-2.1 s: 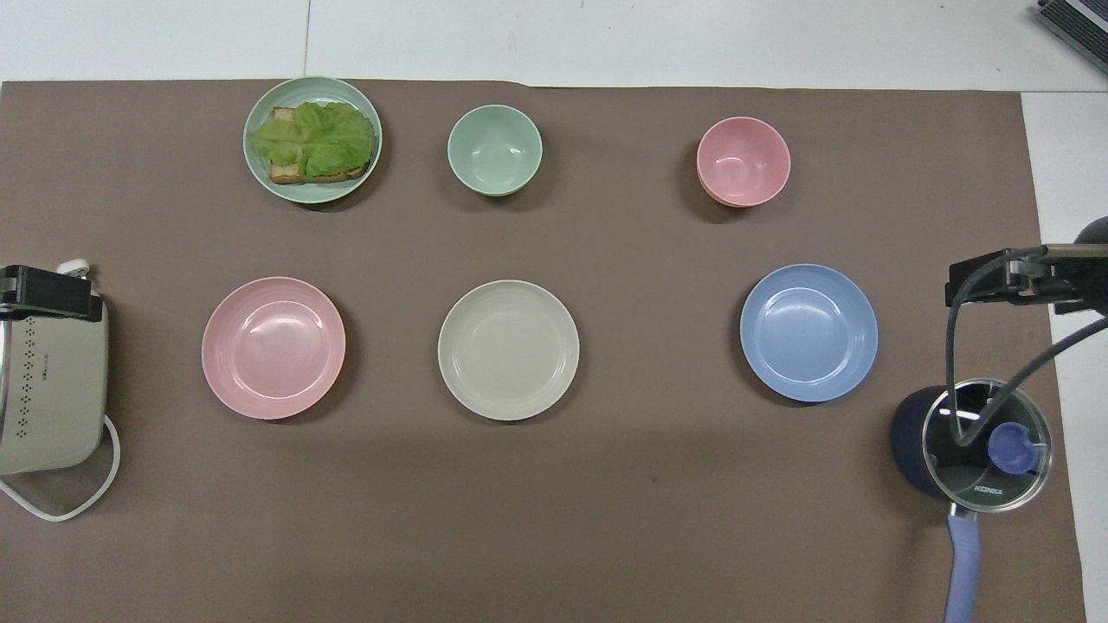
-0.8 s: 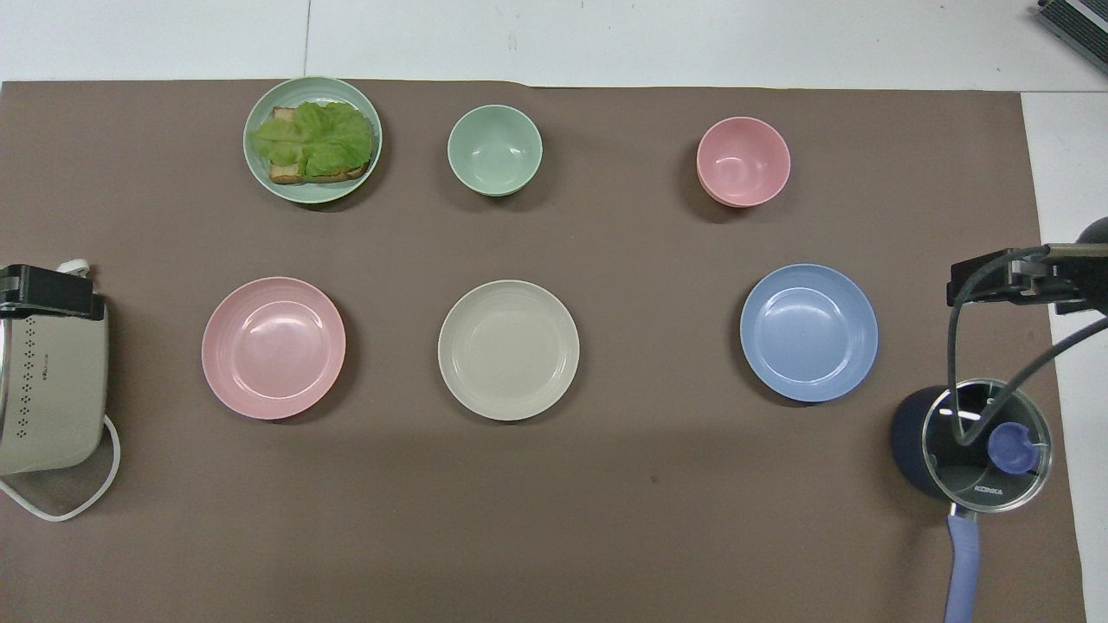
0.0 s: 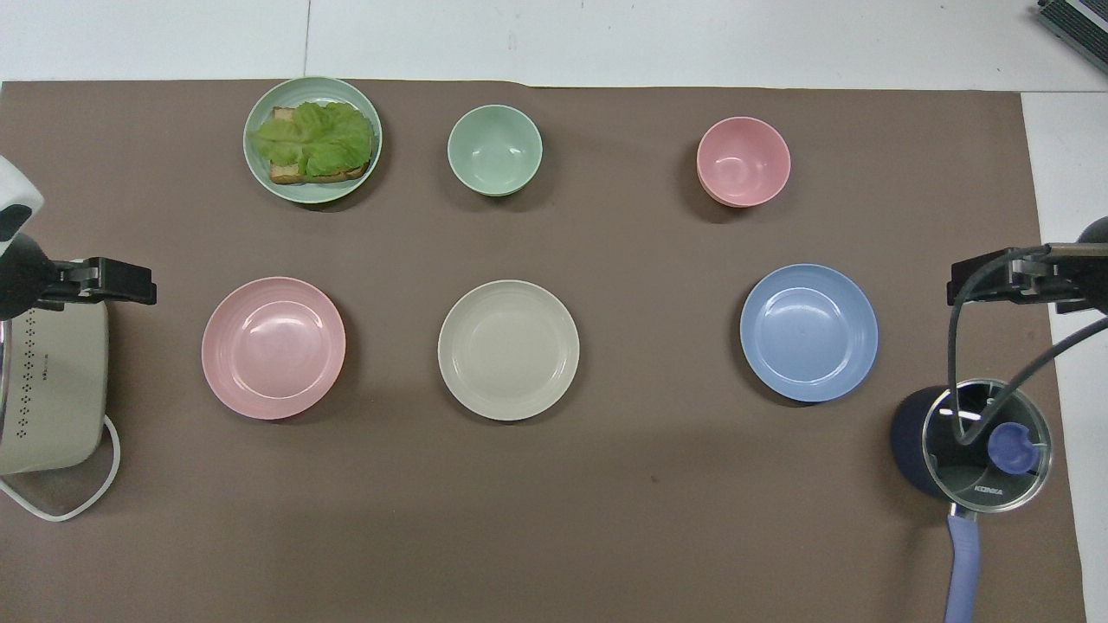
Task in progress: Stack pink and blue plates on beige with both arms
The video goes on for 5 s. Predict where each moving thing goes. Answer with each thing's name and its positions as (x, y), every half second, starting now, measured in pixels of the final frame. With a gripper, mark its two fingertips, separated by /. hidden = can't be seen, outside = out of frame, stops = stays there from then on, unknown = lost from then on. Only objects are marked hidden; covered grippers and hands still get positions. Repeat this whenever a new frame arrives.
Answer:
pink plate: (274, 348) (274, 348) (274, 348) (274, 348) (272, 345) (266, 326) (304, 301) (441, 310) (496, 326) (504, 339) (509, 348)
robot's left gripper: (142, 292)/(54, 300) (186, 310)/(114, 314) (228, 345)/(164, 345) (231, 348)/(171, 347) (209, 348)/(200, 348) (175, 325)/(171, 326) (210, 303)/(207, 304) (379, 318)/(376, 319) (427, 336)/(424, 337) (436, 345)/(433, 345) (450, 328)/(400, 337)

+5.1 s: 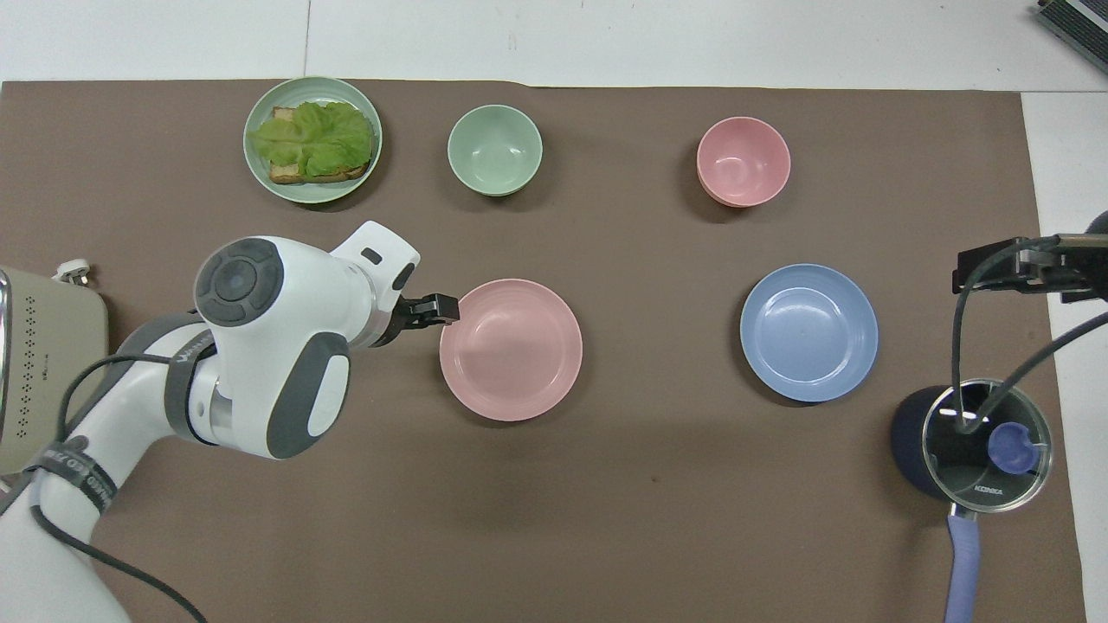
blue plate: (809, 332) (809, 332) (809, 332) (809, 332) (809, 332) (809, 332) (809, 332) (809, 327) (776, 317) (722, 306) (631, 303)
robot's left gripper: (440, 315)/(379, 327) (316, 276)/(245, 292) (212, 282)/(128, 288) (110, 308)/(14, 312) (100, 318)/outside stops
robot's right gripper: (1063, 290)/(961, 282) (1065, 291)/(962, 282) (1071, 286)/(972, 277) (1029, 283)/(944, 274) (963, 297)/(892, 292) (921, 316)/(858, 311) (893, 329)/(856, 327) (875, 328)/(872, 328) (881, 321)/(878, 321) (802, 309)/(799, 309) (712, 310)/(709, 310)

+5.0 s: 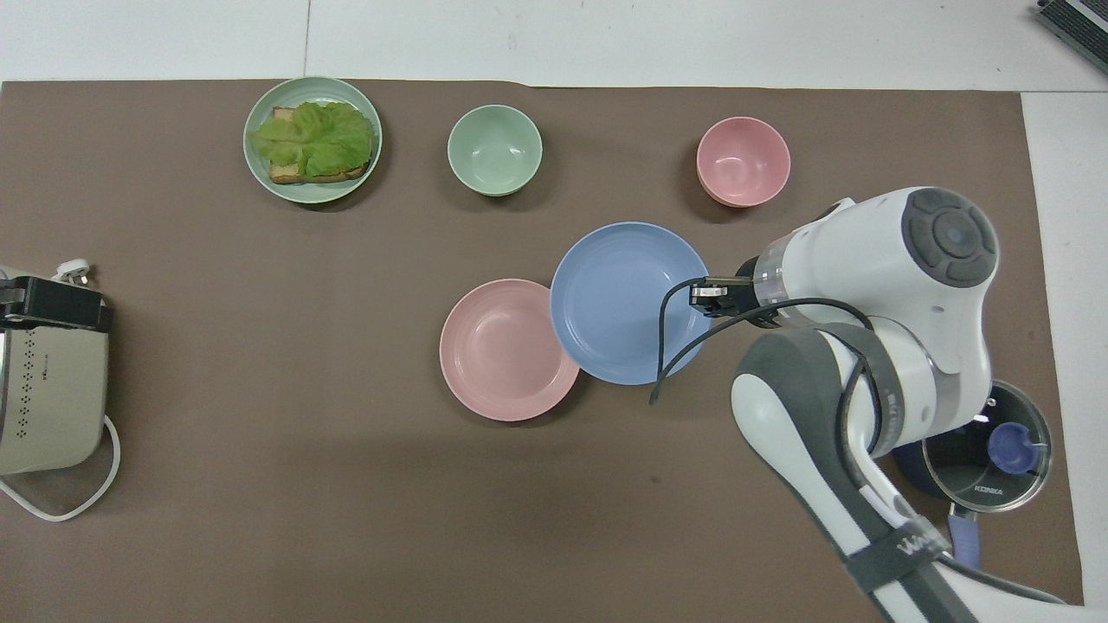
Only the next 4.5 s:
blue plate: (632, 303) (562, 324) (525, 350) (518, 349) stops
robot's right gripper: (712, 310)/(709, 310) (639, 332)/(636, 332) (592, 359)/(589, 359) (592, 356)/(589, 356) (587, 356)/(584, 356) (587, 358)/(578, 357) (634, 328)/(574, 320) (847, 295)/(773, 275) (1023, 300)/(928, 277) (1054, 300)/(953, 283)

